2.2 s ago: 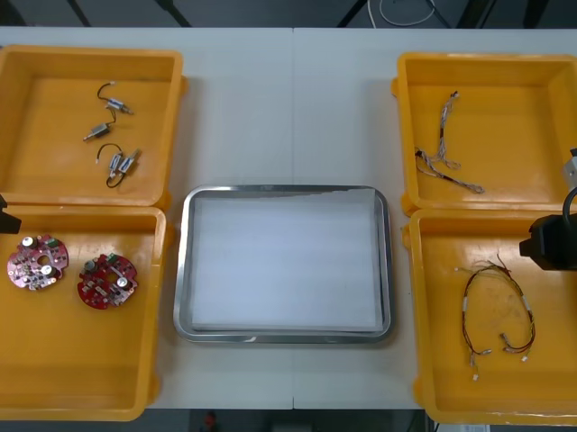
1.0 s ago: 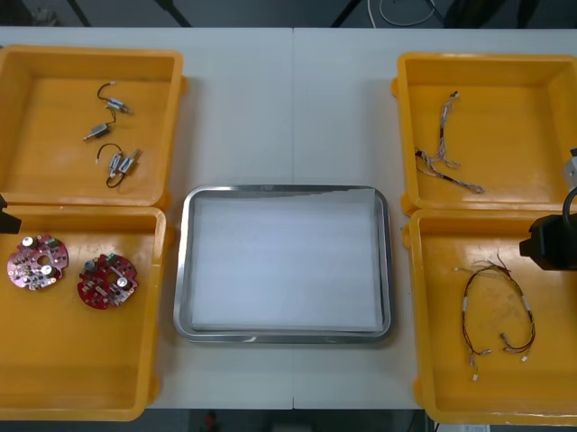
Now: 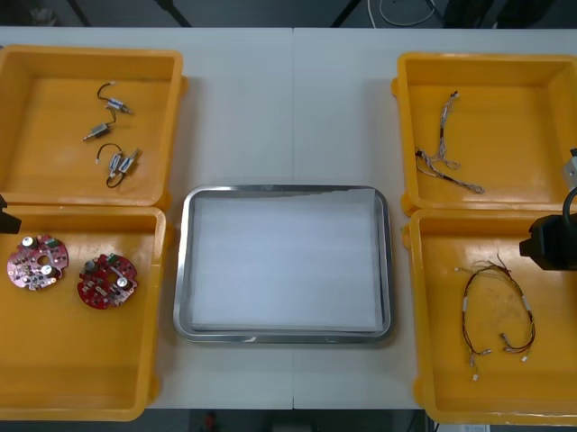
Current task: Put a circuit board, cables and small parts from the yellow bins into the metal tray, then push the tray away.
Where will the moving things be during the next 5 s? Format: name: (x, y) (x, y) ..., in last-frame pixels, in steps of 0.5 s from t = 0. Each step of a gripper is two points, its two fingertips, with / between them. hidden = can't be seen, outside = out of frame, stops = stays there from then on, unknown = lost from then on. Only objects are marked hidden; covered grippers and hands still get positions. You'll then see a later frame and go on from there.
red, black and yellow cable: (518, 308) (518, 308) (518, 308) (518, 308) (518, 308) (518, 308) (518, 308) (517, 308) (517, 308) (523, 306) (548, 297)
left gripper: (6, 204)/(20, 225) (6, 204)/(20, 225) (7, 205)/(21, 225) (9, 205)/(22, 226) (13, 207)/(26, 230) (26, 216)/(39, 243) (39, 224)/(47, 250) (49, 234)/(58, 258) (53, 239)/(61, 263) (56, 249)/(60, 258) (53, 249)/(57, 258)
right gripper: (521, 249)/(531, 230) (521, 249)/(531, 230) (521, 249)/(531, 230) (522, 251)/(532, 232) (524, 260)/(535, 242) (528, 286)/(541, 277) (524, 294)/(538, 308) (509, 305)/(524, 317) (515, 309)/(529, 315) (529, 309)/(534, 312) (559, 301)/(564, 304)

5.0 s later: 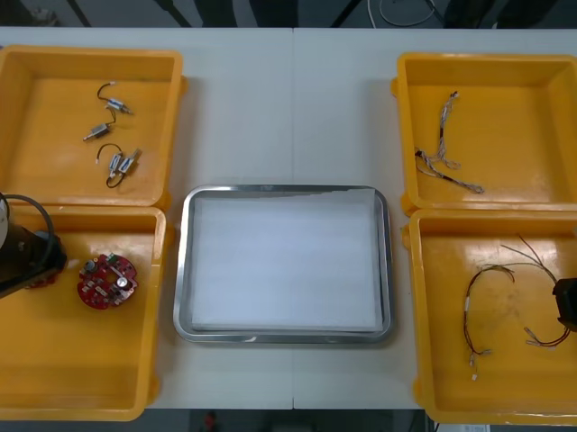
round red circuit board: (38, 260) (10, 239) (45, 217) (102, 226) (160, 242) (219, 259) (225, 274) (225, 281) stops
red, black and yellow cable: (548, 297) (543, 272) (534, 252) (529, 248) (524, 245) (520, 243) (519, 244) (519, 244) (507, 245) (442, 241) (364, 240)
left gripper: (53, 249)/(57, 258) (19, 230)/(23, 239) (54, 213)/(57, 222) (111, 223)/(113, 233) (169, 240)/(172, 250) (228, 257)/(230, 266) (233, 272)/(235, 281) (234, 276)/(237, 288) (232, 265)/(236, 291) (215, 219)/(215, 248) (165, 154)/(167, 187)
right gripper: (559, 301)/(564, 304) (556, 276)/(561, 279) (546, 256)/(552, 259) (541, 251)/(547, 254) (538, 248)/(543, 251) (534, 246)/(539, 248) (533, 247)/(538, 249) (532, 247)/(538, 250) (520, 248)/(526, 250) (458, 243)/(464, 243) (381, 241)/(386, 238)

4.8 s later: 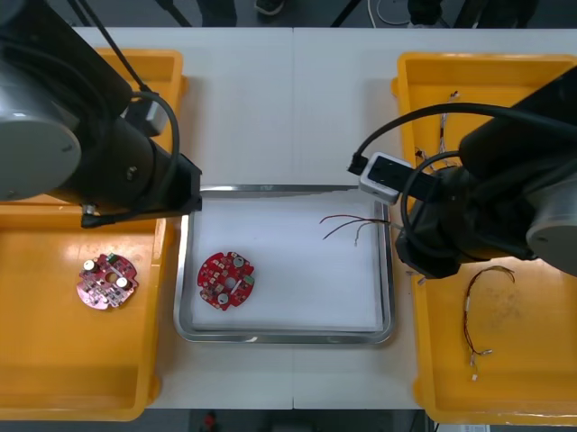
red, black and yellow cable: (389, 237) (326, 245) (313, 266) (311, 272) stops
small silver solenoid with black wire: hidden (101, 129) (101, 129) (101, 129) (101, 129) (101, 129) (101, 129) hidden hidden hidden (80, 112)
left gripper: (199, 173)/(198, 205) (113, 126)/(121, 159) (90, 108)/(97, 141) (100, 91)/(106, 122) (96, 86)/(101, 114) (97, 95)/(101, 119) (105, 111)/(107, 131) (101, 120)/(107, 135) (95, 120)/(103, 132) (89, 117)/(97, 127) (78, 109)/(87, 118)
right gripper: (408, 239)/(414, 237) (340, 244)/(343, 239) (326, 261)/(328, 257) (323, 265)/(325, 260) (326, 277)/(333, 261) (348, 259)/(362, 239) (383, 220)/(402, 203) (458, 183)/(475, 197) (482, 175)/(501, 192) (494, 174)/(515, 187) (498, 164)/(519, 174)

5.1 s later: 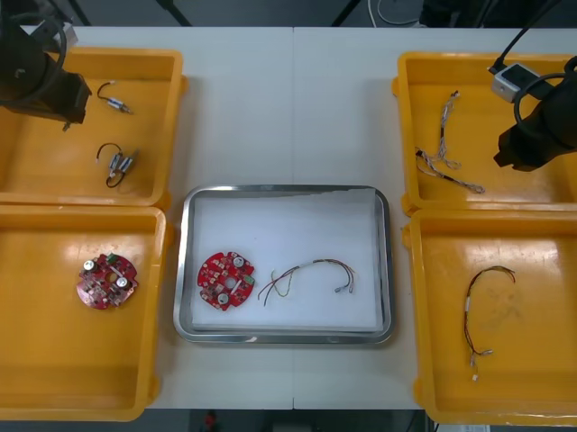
small silver solenoid with black wire: (77, 109) (114, 117) hidden hidden hidden hidden hidden (216, 222) stops
gray and black twisted cable: (445, 175) (445, 175) (445, 175) (445, 175) (445, 175) (447, 172) (457, 161) (454, 147) (434, 129) (398, 154) (357, 190)
left gripper: (74, 106)/(83, 114) (111, 114)/(122, 122) (166, 161)/(178, 168) (209, 210)/(220, 216) (211, 216)/(222, 222) (209, 220)/(222, 225) (197, 211)/(218, 215) (166, 187)/(194, 186) (105, 138)/(141, 128) (94, 124)/(129, 112) (96, 119)/(126, 107)
right gripper: (496, 159)/(517, 168) (471, 162)/(490, 171) (459, 170)/(476, 181) (455, 177)/(470, 188) (455, 179)/(464, 186) (456, 178)/(462, 181) (465, 163)/(471, 167) (464, 148)/(470, 152) (449, 131)/(454, 135) (412, 156)/(417, 159) (370, 190)/(374, 194)

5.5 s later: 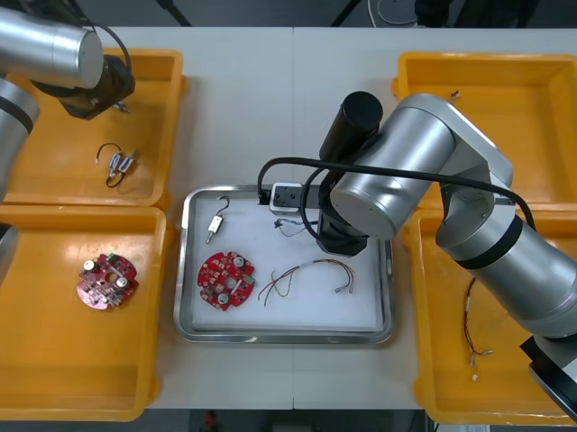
small silver solenoid with black wire: (114, 102) hidden hidden hidden (104, 84) (123, 92) (179, 142) hidden hidden hidden hidden
left gripper: (97, 113)/(124, 102) (104, 112)/(125, 100) (109, 108)/(120, 101) (109, 108)/(120, 101) (101, 94)/(113, 89) (118, 98)/(130, 93) (174, 147)/(186, 144) (218, 198)/(230, 197) (232, 224)/(243, 224) (230, 231)/(249, 232) (199, 210)/(219, 201)
right gripper: (328, 225)/(332, 229) (327, 231)/(331, 236) (326, 227)/(342, 245) (350, 191)/(369, 208) (402, 187)/(420, 207) (467, 200)/(483, 219) (521, 238)/(535, 254) (532, 270)/(546, 284) (530, 276)/(545, 291) (526, 278)/(542, 293) (493, 274)/(511, 290)

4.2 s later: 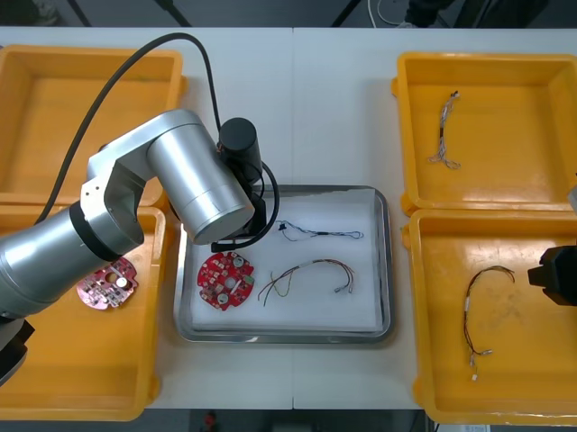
round red circuit board: (225, 281) (225, 281) (225, 281) (225, 281) (225, 281) (225, 281) (225, 281) (226, 280) (227, 275) (230, 257) (229, 222)
red, black and yellow cable: (307, 273) (307, 273) (307, 273) (307, 273) (307, 273) (307, 273) (307, 273) (308, 272) (309, 269) (311, 257) (309, 223)
small silver solenoid with black wire: hidden hidden hidden (216, 222) (216, 222) (216, 222) (216, 222) (216, 222) (218, 218) (226, 199) (225, 169)
small silver solenoid with black wire: hidden hidden hidden (239, 228) (239, 228) (239, 228) (239, 228) (239, 227) (240, 224) (248, 207) (246, 177)
gray and black twisted cable: (316, 232) (316, 232) (316, 232) (316, 232) (316, 232) (316, 232) (316, 232) (316, 232) (318, 229) (324, 219) (320, 186)
metal tray with white liner: (284, 264) (284, 264) (284, 264) (284, 264) (284, 264) (284, 264) (284, 264) (284, 263) (285, 260) (288, 247) (285, 212)
left gripper: (234, 230)/(244, 230) (227, 231)/(252, 233) (180, 196)/(197, 179) (129, 172)/(138, 141) (69, 196)/(65, 166) (37, 214)/(28, 184) (29, 224)/(18, 194) stops
right gripper: (529, 277)/(544, 292) (524, 278)/(541, 293) (472, 271)/(491, 288) (411, 267)/(432, 287) (330, 287)/(347, 305) (295, 316)/(310, 330) (278, 332)/(291, 345) (275, 338)/(285, 347) (274, 335)/(280, 342) (271, 320)/(277, 327) (265, 278)/(270, 285)

